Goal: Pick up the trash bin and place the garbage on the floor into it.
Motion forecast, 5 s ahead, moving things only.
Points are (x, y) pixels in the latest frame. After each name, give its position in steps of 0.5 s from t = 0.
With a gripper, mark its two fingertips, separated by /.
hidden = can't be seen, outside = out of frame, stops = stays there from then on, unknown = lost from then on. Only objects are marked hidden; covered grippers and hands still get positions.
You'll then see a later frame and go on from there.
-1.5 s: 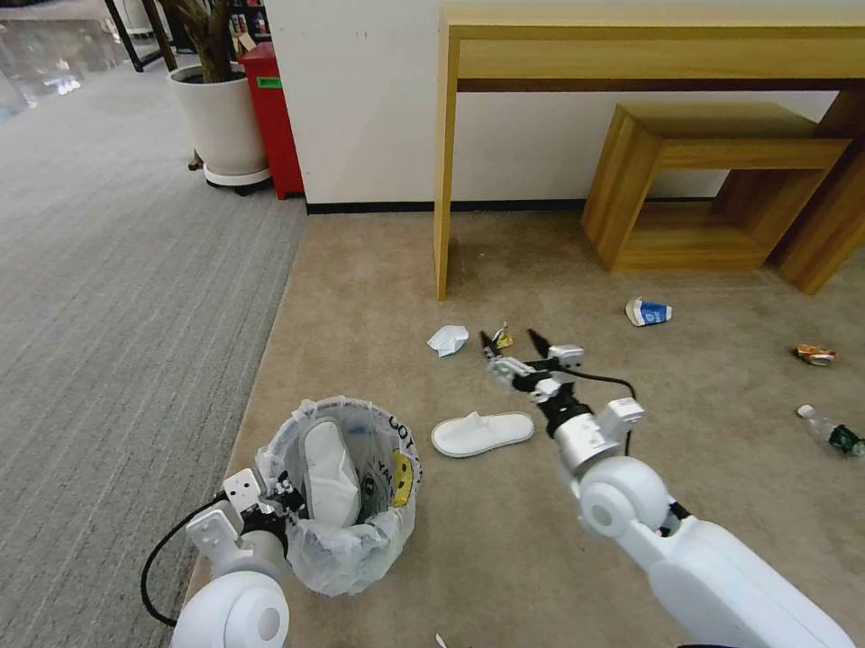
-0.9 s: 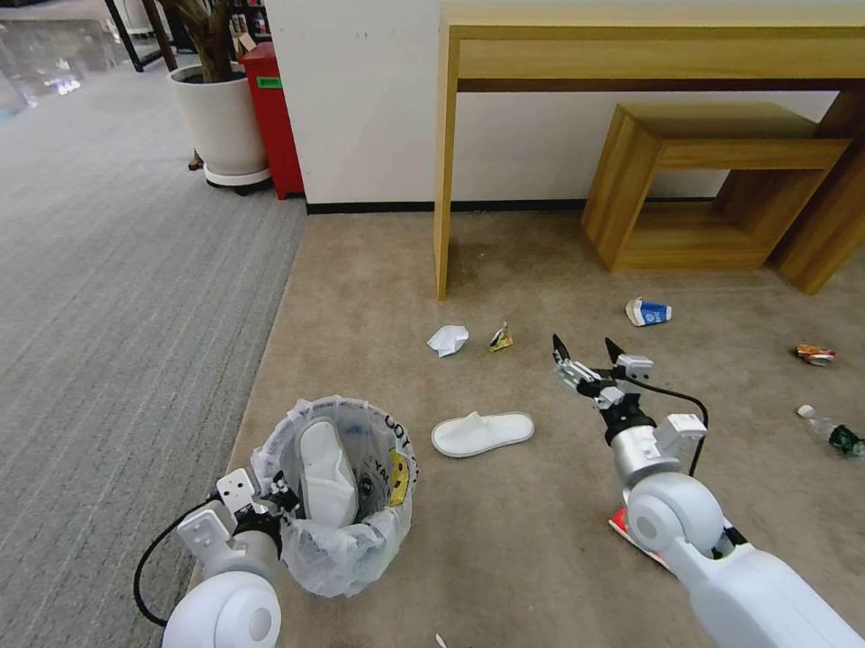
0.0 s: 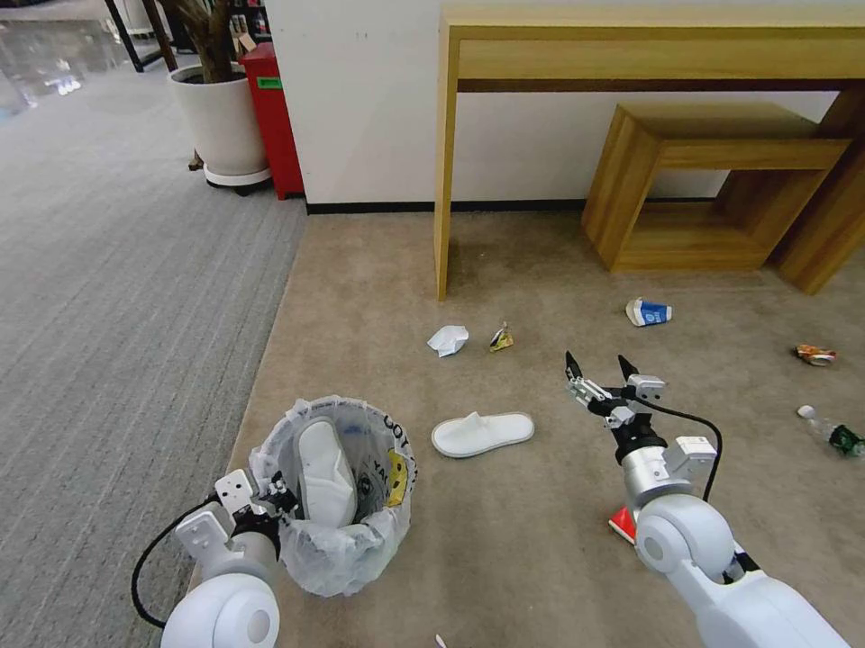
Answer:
white slipper: (482, 433) (483, 443) (483, 453) (484, 463) stops
red paper bag: (650, 535) (656, 549) (662, 563) (668, 578) hidden (668, 578) stops
robot's right gripper: (620, 359)/(568, 355) (615, 360)/(566, 357) (607, 360)/(559, 358) (602, 362)/(553, 359) (575, 410)/(527, 397) (530, 444)/(486, 426) (513, 458)/(473, 439) (505, 459)/(469, 442) (488, 459)/(453, 444) (488, 458)/(453, 442) (483, 466)/(460, 456)

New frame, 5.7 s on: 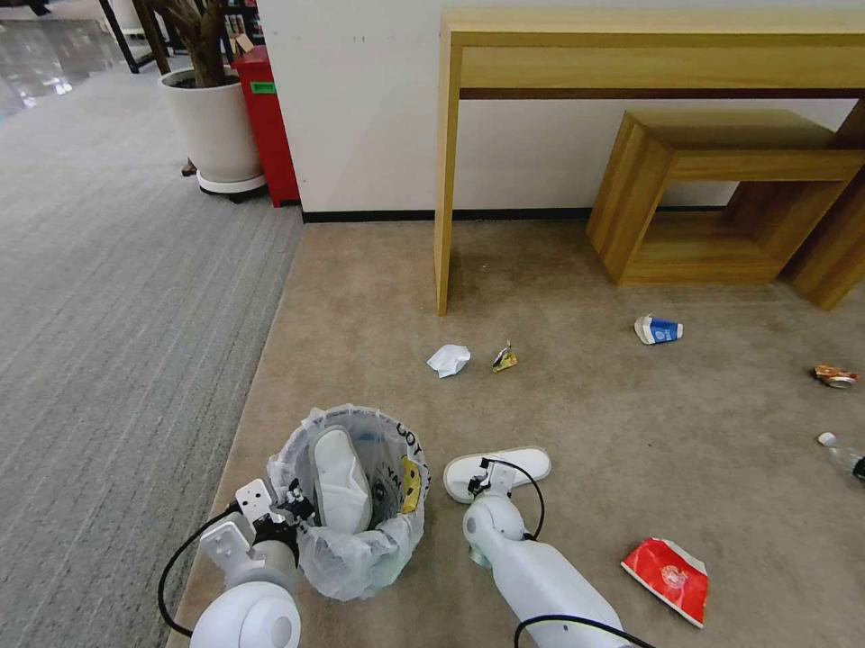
trash bin with white liner: (349, 501) (346, 501) (345, 500) (346, 494) (347, 483) (345, 477) (342, 476) (341, 474) (339, 474) (337, 474) (326, 479)
white slipper: (496, 473) (485, 452) (454, 370) (422, 336) (398, 366) (382, 382) (356, 403) (341, 415) (338, 429) (335, 445) (324, 451)
robot's left gripper: (297, 484)/(297, 484) (295, 484)/(295, 484) (294, 485)/(294, 485) (293, 476)/(293, 475) (293, 465)/(294, 464) (294, 461)/(294, 461) (291, 460)/(291, 460) (288, 458)/(289, 458) (288, 457)/(288, 457) (284, 459)/(284, 459) (280, 462)/(280, 461)
robot's right gripper: (489, 478)/(488, 478) (482, 454)/(481, 454) (469, 358)/(469, 358) (418, 368)/(418, 368) (410, 385)/(410, 386) (403, 406)/(403, 407) (368, 429)/(368, 429) (361, 438)/(361, 438) (368, 421)/(359, 448) (407, 353)/(369, 404) (546, 273)/(489, 287)

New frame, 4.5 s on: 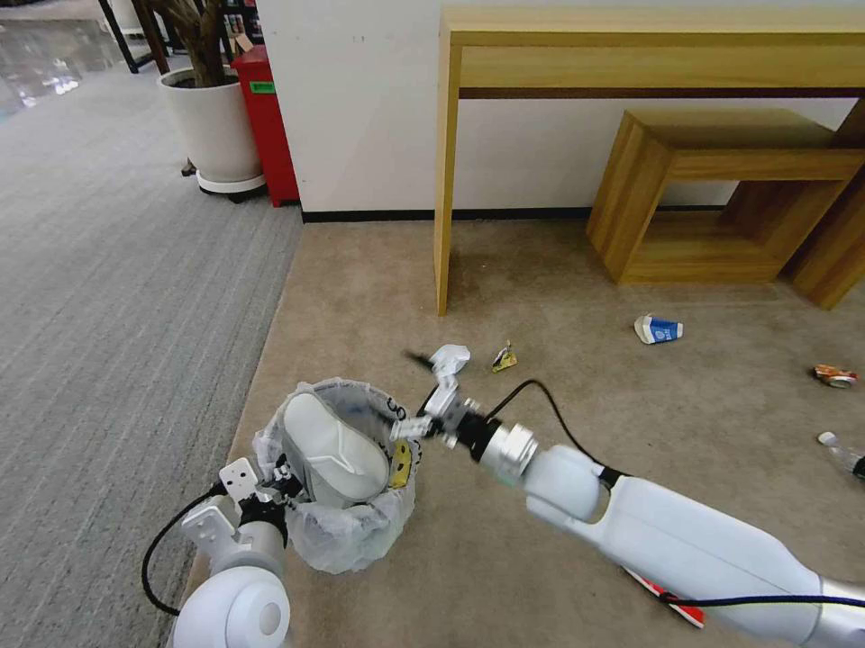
trash bin with white liner: (337, 474) (326, 479) (322, 484) (325, 483) (320, 478) (318, 479) (313, 480) stops
white slipper: (335, 445) (324, 451) (321, 455) (323, 454) (318, 450) (317, 451) (312, 452) stops
red paper bag: (668, 578) (668, 578) (668, 578) (668, 578) (668, 578) (649, 562) (624, 543) stops
robot's left gripper: (284, 459)/(284, 459) (280, 462)/(280, 461) (267, 466)/(268, 466) (271, 461)/(272, 461) (266, 459)/(267, 459) (264, 461)/(264, 461) (262, 461)/(262, 461) stops
robot's right gripper: (407, 353)/(369, 404) (546, 273)/(489, 287) (658, 292)/(596, 291) (726, 329)/(657, 321) (740, 339)/(670, 329) (727, 341)/(658, 333) (717, 341)/(649, 333) (707, 348)/(642, 340) (707, 471)/(645, 455) (735, 466)/(673, 465) (663, 448)/(633, 483)

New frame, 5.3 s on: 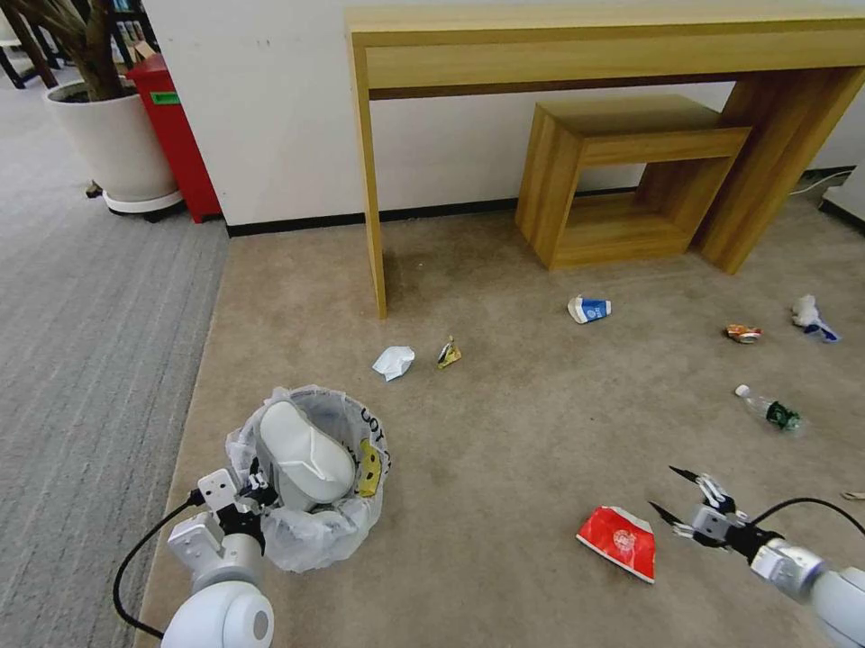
white slipper: (307, 451) (308, 451) (309, 451) (309, 451) (311, 451) (314, 451) (317, 453) (319, 453) stops
red paper bag: (619, 540) (612, 545) (606, 550) (601, 554) (601, 554) (600, 554) (595, 556) (584, 542) (529, 469) (469, 411) (394, 423)
robot's left gripper: (257, 463)/(257, 463) (261, 462)/(261, 462) (258, 462)/(259, 461) (259, 464)/(259, 464) (259, 463)/(260, 463) (262, 463)/(263, 463) (267, 464)/(267, 464) (270, 464)/(270, 464) (271, 465)/(271, 464) (269, 462)/(269, 462) (274, 458)/(275, 458)
robot's right gripper: (671, 469)/(651, 505) (667, 483)/(648, 516) (647, 501)/(627, 536) (632, 483)/(611, 515) (639, 505)/(619, 539) (619, 525)/(603, 550) (609, 541)/(606, 545) (603, 537)/(603, 537) (576, 495)/(576, 495) (496, 403)/(496, 403) (421, 417)/(421, 417)

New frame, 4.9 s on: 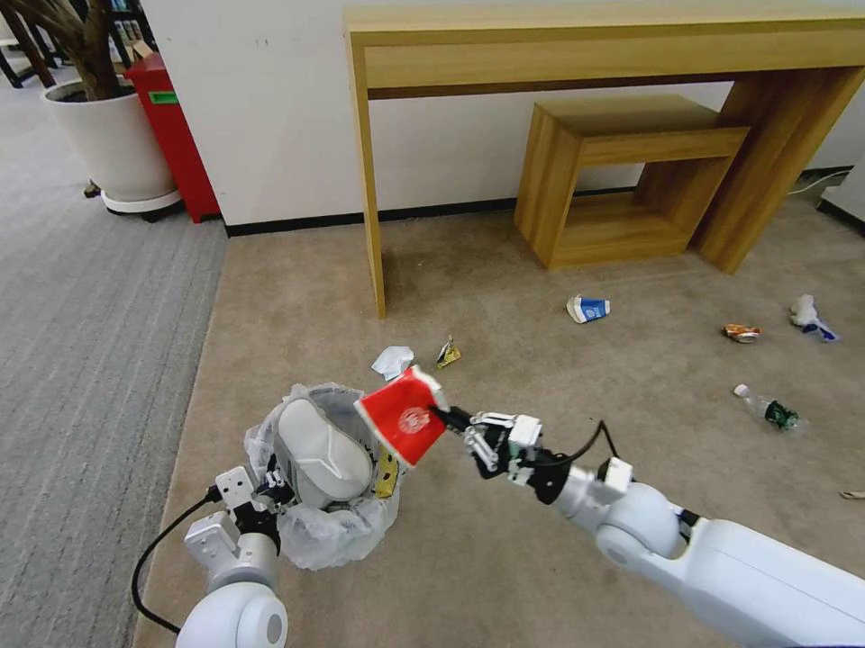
trash bin with white liner: (324, 475) (322, 477) (322, 481) (324, 481) (325, 483) (318, 483) (314, 481) (315, 479) (311, 479) stops
white slipper: (324, 450) (323, 450) (325, 452) (326, 453) (326, 455) (318, 456) (313, 455) (315, 454) (310, 454) (306, 454) (303, 454)
red paper bag: (403, 414) (357, 458) (352, 463) (355, 459) (352, 463) (344, 464) (340, 463) (342, 460) (338, 460) stops
robot's left gripper: (274, 459)/(274, 459) (271, 458)/(271, 458) (270, 459)/(270, 459) (275, 460)/(275, 460) (275, 463)/(275, 462) (262, 464)/(263, 464) (257, 463)/(258, 463) (262, 459)/(262, 459) (256, 457)/(257, 457) (250, 461)/(250, 461) (251, 462)/(251, 462)
robot's right gripper: (433, 408)/(432, 409) (381, 449)/(381, 449) (372, 452)/(371, 455) (386, 432)/(368, 462) (407, 387)/(369, 435) (557, 294)/(504, 311) (716, 318)/(649, 318) (753, 357)/(681, 353) (735, 367)/(665, 364) (727, 361)/(658, 358) (722, 365)/(654, 361)

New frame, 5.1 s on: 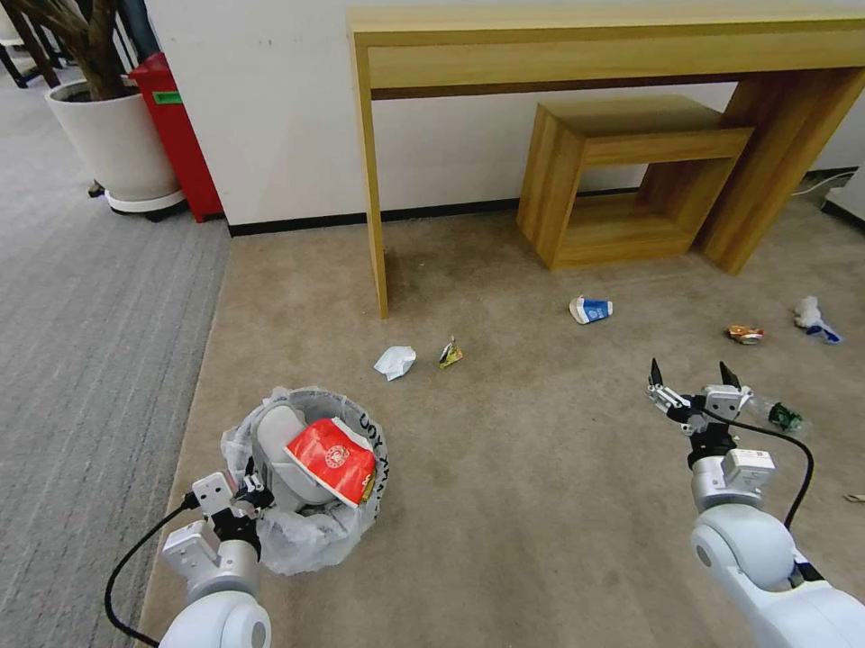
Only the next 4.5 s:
trash bin with white liner: (305, 479) (303, 479) (301, 479) (301, 479) (301, 479) (299, 477) (279, 481) (251, 482) stops
white slipper: (303, 454) (301, 455) (300, 455) (300, 455) (300, 454) (297, 452) (275, 457) (244, 458) stops
red paper bag: (333, 459) (330, 460) (328, 460) (328, 460) (328, 460) (325, 457) (307, 459) (279, 453) stops
robot's left gripper: (251, 462)/(252, 461) (250, 462)/(251, 462) (248, 462)/(249, 462) (250, 462)/(250, 462) (249, 461)/(249, 461) (248, 460)/(248, 460) (224, 465)/(224, 465) (189, 474)/(190, 474) stops
robot's right gripper: (722, 365)/(654, 362) (720, 365)/(652, 362) (716, 364)/(649, 361) (715, 366)/(648, 363) (713, 365)/(646, 363) (712, 364)/(645, 362) (702, 361)/(637, 359) (697, 366)/(633, 364) (664, 375)/(603, 378) (615, 410)/(562, 407)

